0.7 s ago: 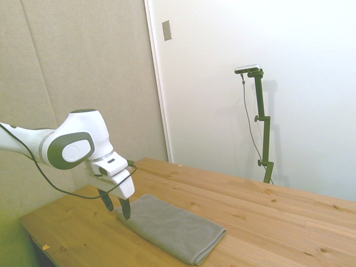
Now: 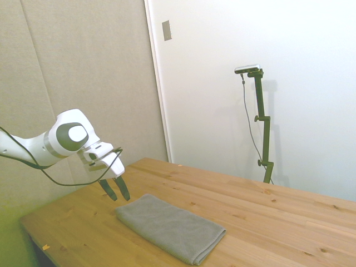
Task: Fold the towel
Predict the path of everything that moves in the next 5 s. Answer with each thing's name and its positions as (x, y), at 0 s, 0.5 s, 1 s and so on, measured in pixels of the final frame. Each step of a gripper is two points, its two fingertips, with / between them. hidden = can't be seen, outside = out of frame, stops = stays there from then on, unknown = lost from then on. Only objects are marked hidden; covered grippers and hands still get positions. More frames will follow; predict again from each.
gray towel: (170, 227) (170, 227) (170, 227) (170, 227) (170, 227) (170, 227) (170, 227) (170, 227) (172, 226) (175, 223) (180, 224)
gripper: (128, 197)/(117, 198) (124, 190)/(117, 197) (129, 192)/(123, 199) (135, 195)/(129, 203) (140, 200)/(134, 207) (141, 202)/(134, 208) (138, 205)/(133, 209) (136, 209)/(134, 210) (132, 201)/(131, 201) (148, 184)/(148, 184) (175, 197)/(175, 197)

